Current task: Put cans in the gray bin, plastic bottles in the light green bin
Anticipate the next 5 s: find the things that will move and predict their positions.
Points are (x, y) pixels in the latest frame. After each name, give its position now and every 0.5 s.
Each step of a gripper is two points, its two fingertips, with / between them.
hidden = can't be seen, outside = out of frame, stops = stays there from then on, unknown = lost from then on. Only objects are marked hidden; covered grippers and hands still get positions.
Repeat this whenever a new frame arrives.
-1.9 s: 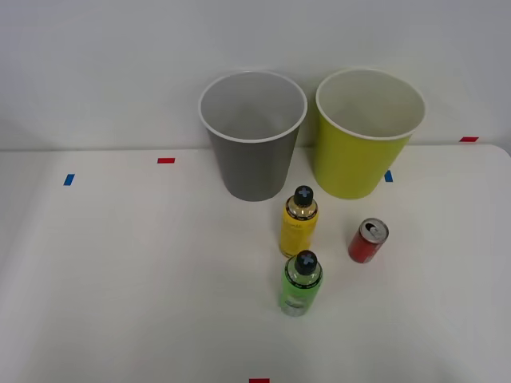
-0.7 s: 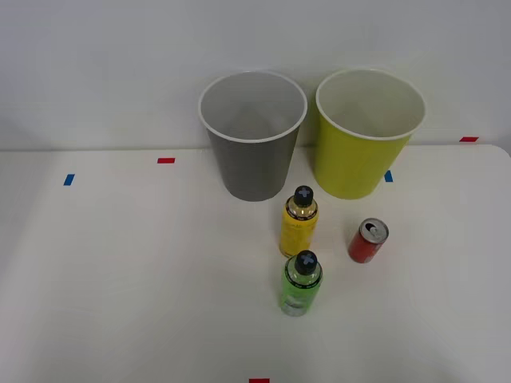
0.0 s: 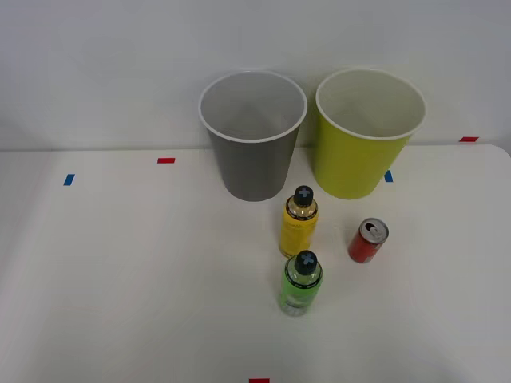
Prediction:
robot's right gripper: outside outside outside outside (417, 370)/(482, 364) (395, 316)/(453, 313) (380, 279)/(432, 280) (364, 257)/(414, 253) (348, 237)/(395, 233) (342, 231)/(388, 225) (341, 231)/(387, 225)

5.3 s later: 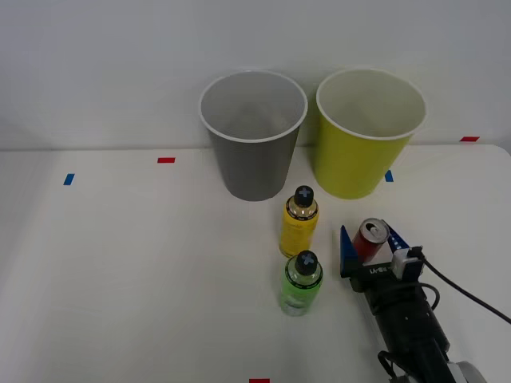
red soda can: (368, 241) (366, 240) (378, 233) (392, 226) (385, 169) (368, 114) (332, 70) (296, 34) (277, 31) (262, 37) (253, 66)
robot's right gripper: (345, 230)/(381, 225) (360, 227)/(363, 227) (367, 225)/(368, 225) (388, 213)/(389, 213) (384, 155)/(385, 155) (370, 93)/(372, 92) (320, 48)/(321, 49) (291, 12)/(293, 13) (272, 15)/(274, 15) (253, 19)/(254, 19) (250, 21)/(256, 22)

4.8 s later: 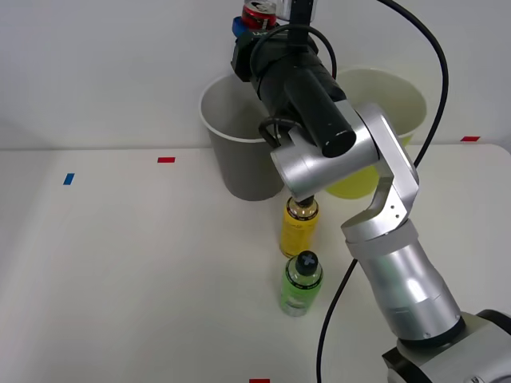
red soda can: (257, 41) (248, 102) hidden hidden hidden hidden hidden hidden hidden hidden hidden
robot's right gripper: (251, 21)/(253, 21) (236, 22)/(270, 24) (225, 23)/(283, 26) (225, 23)/(283, 25) (237, 9)/(296, 12) (268, 10)/(325, 15) (312, 60)/(365, 65) (365, 141)/(421, 140) (407, 223)/(468, 220) (422, 291)/(487, 295) (432, 340)/(497, 343)

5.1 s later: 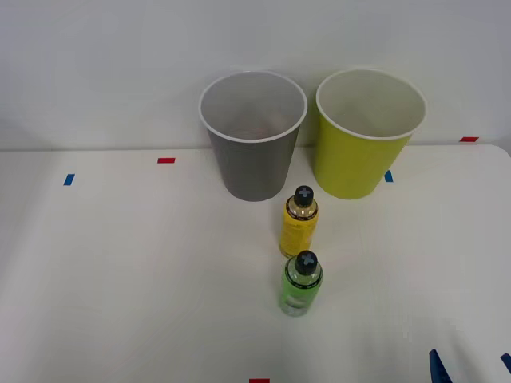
robot's right gripper: (439, 361)/(504, 365) outside outside outside outside outside outside outside outside stops

